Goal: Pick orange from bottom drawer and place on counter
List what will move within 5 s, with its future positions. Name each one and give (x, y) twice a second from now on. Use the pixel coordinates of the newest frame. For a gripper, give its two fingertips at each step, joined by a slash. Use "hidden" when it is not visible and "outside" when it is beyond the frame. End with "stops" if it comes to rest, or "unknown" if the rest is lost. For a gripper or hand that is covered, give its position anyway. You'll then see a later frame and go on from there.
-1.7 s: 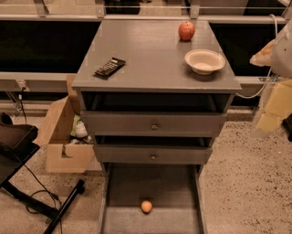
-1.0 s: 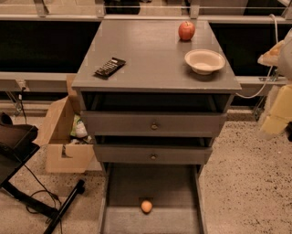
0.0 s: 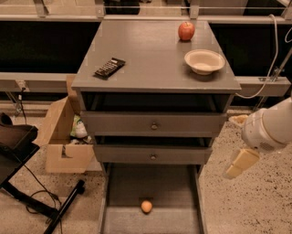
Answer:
white gripper with yellow fingers: (227, 176)/(229, 119) (212, 174)/(219, 123) (203, 175)/(212, 128) (198, 179)/(206, 134) (193, 182)/(201, 140) (186, 191)/(193, 151) (179, 199)/(185, 162) (172, 205)/(177, 170) (163, 211)/(165, 177) (154, 218)/(153, 186) (148, 223)/(147, 192)

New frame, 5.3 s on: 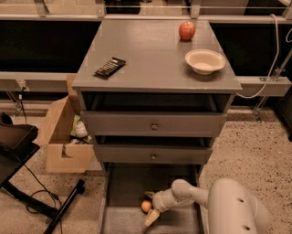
orange: (146, 206) (146, 207) (146, 204) (147, 197) (147, 187) (147, 175) (147, 163) (148, 152) (150, 122) (150, 93) (154, 74)
white gripper with yellow fingers: (146, 224)/(146, 193) (142, 218)/(142, 199) (141, 210)/(141, 196) (142, 203)/(142, 189) (143, 193)/(141, 179) (143, 182)/(140, 167) (143, 170)/(139, 154) (143, 159)/(140, 144) (144, 127)/(142, 112) (143, 96)/(142, 83) (145, 75)/(146, 64)

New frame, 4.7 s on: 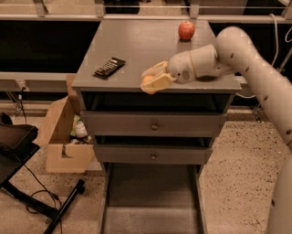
orange: (150, 85) (156, 69) (164, 60) (171, 57) (172, 56) (163, 50) (157, 45) (153, 44) (150, 48) (148, 50) (152, 50)
white gripper with yellow fingers: (142, 88)/(142, 75) (146, 69)/(148, 59) (154, 61)/(157, 51) (162, 59)/(166, 48) (164, 58)/(168, 47) (155, 51)/(160, 41) (148, 45)/(154, 38) (143, 43)/(151, 37) (141, 47)/(150, 41) (139, 48)/(148, 42) (134, 52)/(154, 40)

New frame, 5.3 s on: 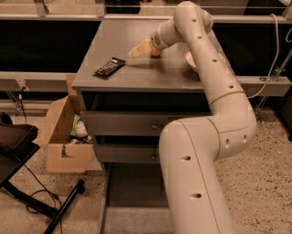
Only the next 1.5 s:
white gripper with yellow fingers: (130, 55)/(160, 37) (128, 51)/(159, 32) (133, 29)/(164, 14) (141, 12)/(171, 0)

